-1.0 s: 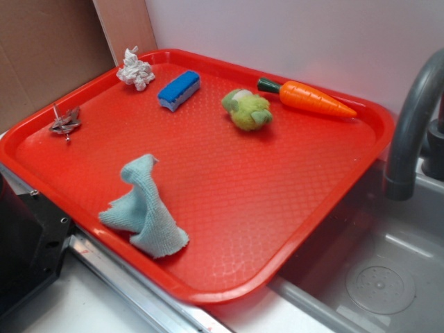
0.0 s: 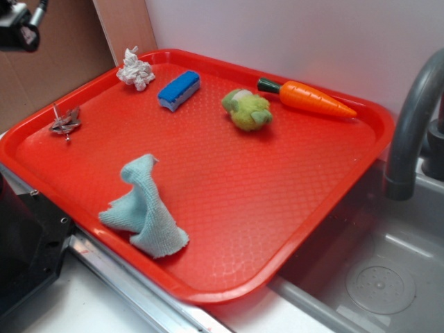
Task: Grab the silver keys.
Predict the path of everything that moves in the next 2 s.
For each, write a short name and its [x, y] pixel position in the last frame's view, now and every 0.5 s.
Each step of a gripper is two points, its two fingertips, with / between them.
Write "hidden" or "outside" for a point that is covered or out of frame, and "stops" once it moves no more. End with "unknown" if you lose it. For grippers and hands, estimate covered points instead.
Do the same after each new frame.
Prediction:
silver keys: [65, 123] [65, 123] [65, 123] [67, 123] [74, 121]
robot's right gripper: outside/[27, 44] [15, 76]/[68, 74] [28, 83]/[79, 81] [38, 117]/[88, 114] [64, 129]/[96, 128]

